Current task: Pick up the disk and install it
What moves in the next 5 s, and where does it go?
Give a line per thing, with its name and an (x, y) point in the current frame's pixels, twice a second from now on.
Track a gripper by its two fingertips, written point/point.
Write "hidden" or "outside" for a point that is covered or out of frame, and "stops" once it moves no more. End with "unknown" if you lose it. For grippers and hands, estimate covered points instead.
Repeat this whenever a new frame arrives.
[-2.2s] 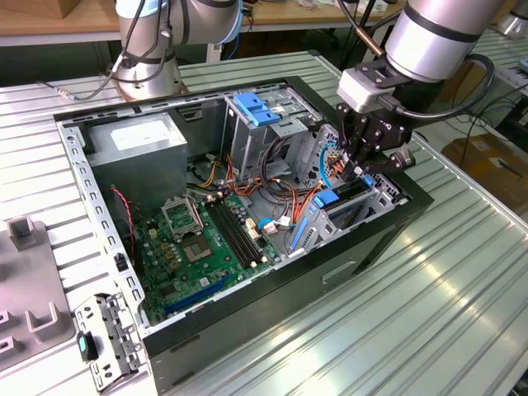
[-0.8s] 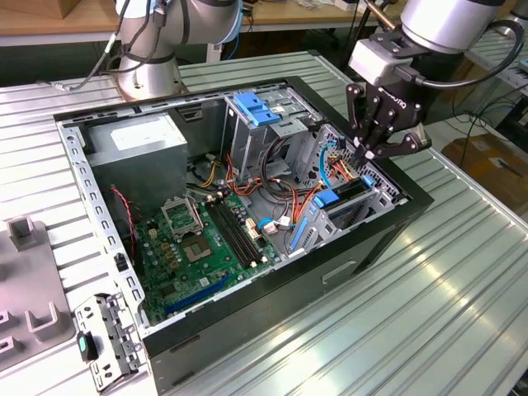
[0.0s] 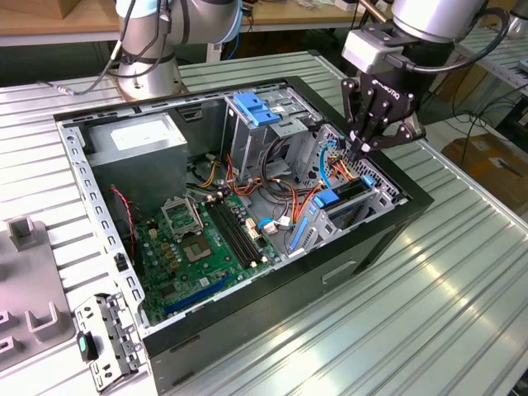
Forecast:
gripper: (356, 156)/(356, 156) (354, 151)/(355, 151) (353, 144)/(353, 144) (351, 137)/(352, 137) (344, 130)/(345, 130) (343, 129)/(343, 129) (347, 132)/(348, 133) (338, 134)/(345, 139) (334, 139)/(343, 146) (337, 142)/(342, 146) (339, 143)/(344, 146)

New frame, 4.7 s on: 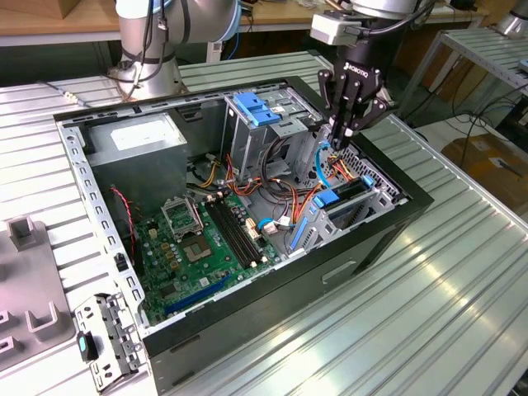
gripper: (338, 142)/(343, 146) (341, 145)/(346, 148) (349, 150)/(358, 154) (352, 152)/(356, 153) (352, 156)/(355, 157) (351, 158)/(354, 159) stops

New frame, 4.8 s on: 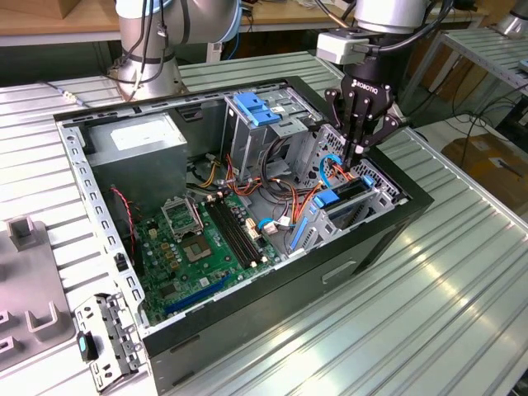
gripper: (350, 161)/(353, 163) (350, 161)/(353, 162) (350, 161)/(353, 162) (352, 162)/(355, 164) (348, 165)/(351, 167) (350, 169)/(353, 171) (352, 172)/(355, 174) (350, 170)/(353, 172) (350, 170)/(353, 172) (349, 169)/(352, 172) (346, 168)/(349, 170)

